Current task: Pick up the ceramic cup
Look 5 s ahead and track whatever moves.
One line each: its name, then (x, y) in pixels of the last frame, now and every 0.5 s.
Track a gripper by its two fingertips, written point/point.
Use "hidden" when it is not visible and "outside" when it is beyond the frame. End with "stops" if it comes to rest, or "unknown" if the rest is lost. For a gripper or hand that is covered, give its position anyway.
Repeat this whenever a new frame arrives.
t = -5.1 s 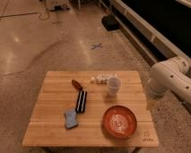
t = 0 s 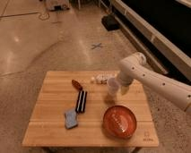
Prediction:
robot's right gripper: (121, 94)/(114, 80) (121, 94)/(113, 80) (120, 93)/(113, 80) (120, 93)/(112, 80) (120, 93)/(112, 80) (120, 92)/(111, 80) (120, 92)/(111, 79) (120, 92)/(111, 80) (120, 95)/(111, 83) (117, 93)/(113, 88) (115, 85)/(115, 84)

